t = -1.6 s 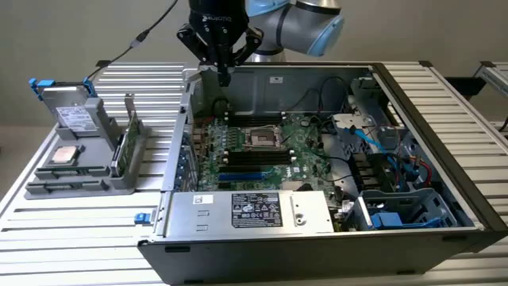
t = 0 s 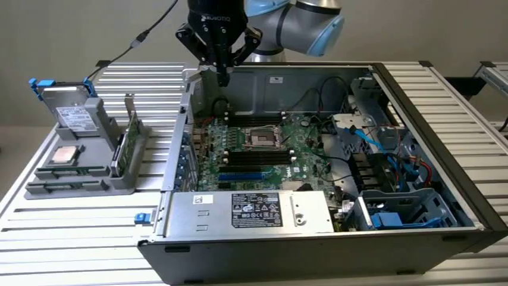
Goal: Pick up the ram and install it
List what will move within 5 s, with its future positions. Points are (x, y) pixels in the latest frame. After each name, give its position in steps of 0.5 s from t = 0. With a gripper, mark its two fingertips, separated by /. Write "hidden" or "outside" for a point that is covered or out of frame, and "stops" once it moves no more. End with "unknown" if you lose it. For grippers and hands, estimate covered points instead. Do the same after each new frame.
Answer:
gripper: (224, 82)/(224, 82) (214, 82)/(214, 82) (200, 83)/(200, 83) (187, 84)/(187, 84) (173, 85)/(173, 85) (162, 87)/(161, 87) (155, 91)/(155, 91) (149, 95)/(149, 95) (144, 99)/(144, 99) (133, 102)/(133, 102) (122, 105)/(122, 105)

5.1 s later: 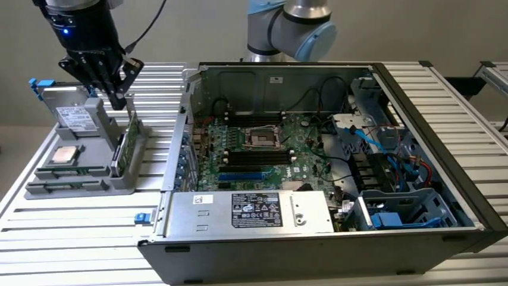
gripper: (120, 105)/(120, 105) (113, 108)/(113, 108) (108, 110)/(108, 110) (103, 112)/(103, 112) (98, 114)/(98, 114) (94, 116)/(94, 116) (91, 118)/(91, 118) (87, 119)/(87, 119) (82, 121)/(82, 121) (76, 123)/(76, 123) (72, 125)/(72, 125)

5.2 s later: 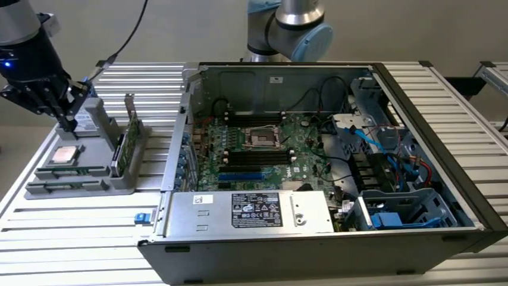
gripper: (70, 127)/(70, 127) (66, 130)/(66, 130) (63, 133)/(62, 133) (59, 137)/(59, 137) (56, 142)/(56, 142) (52, 146)/(52, 146) (49, 152)/(49, 152) (52, 155)/(52, 155) stops

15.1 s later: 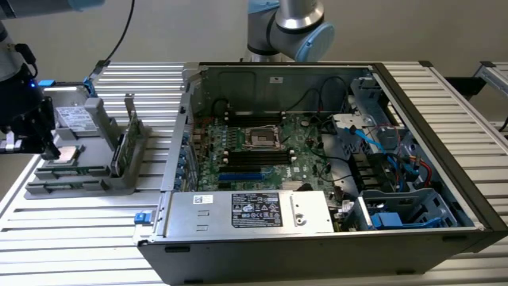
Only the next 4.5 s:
gripper: (52, 156)/(52, 156) (53, 154)/(51, 158) (54, 150)/(49, 162) (55, 152)/(51, 164) (58, 155)/(53, 167) (60, 158)/(56, 170) (62, 161)/(58, 173) (65, 164)/(60, 176) (66, 167)/(62, 179) (67, 170)/(63, 181)

